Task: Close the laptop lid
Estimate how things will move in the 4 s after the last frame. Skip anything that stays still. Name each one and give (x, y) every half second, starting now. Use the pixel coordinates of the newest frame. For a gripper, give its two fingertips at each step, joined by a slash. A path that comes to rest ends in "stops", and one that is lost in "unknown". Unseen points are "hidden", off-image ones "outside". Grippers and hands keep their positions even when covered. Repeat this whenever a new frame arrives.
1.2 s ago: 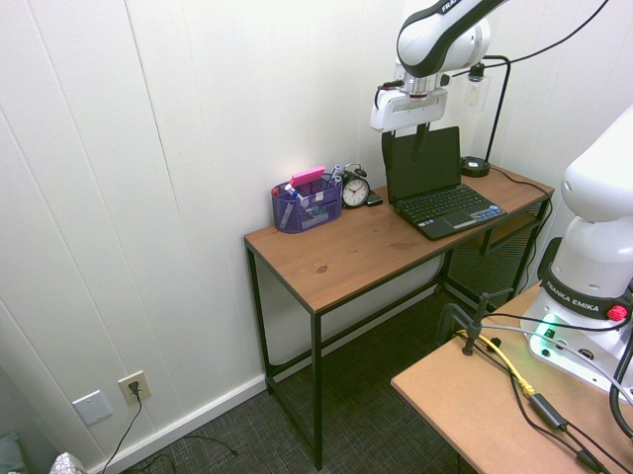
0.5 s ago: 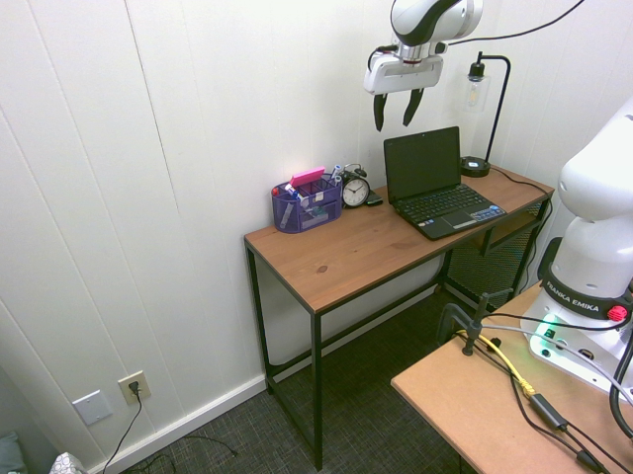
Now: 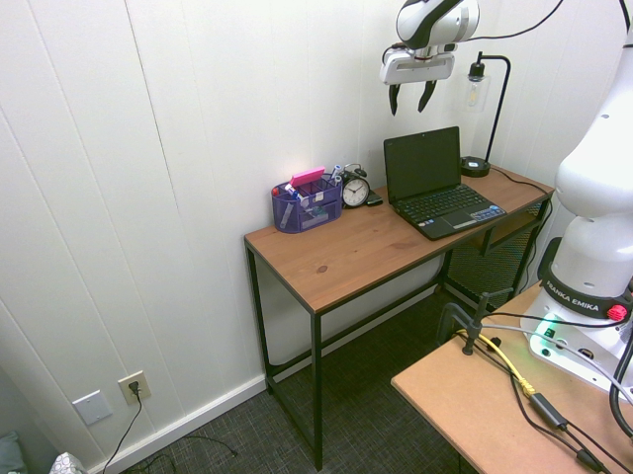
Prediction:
black laptop: (438, 186) (438, 186) (438, 186) (438, 186) (439, 186) (442, 188) (445, 197) (448, 208) (450, 210)
robot gripper: (394, 115)/(419, 111) (403, 122)/(422, 119) (413, 130)/(424, 128) (422, 137)/(426, 136) (426, 139)/(429, 139) (437, 146)/(440, 146) (455, 164)/(458, 164) (470, 185)/(473, 185) (479, 200)/(481, 199)

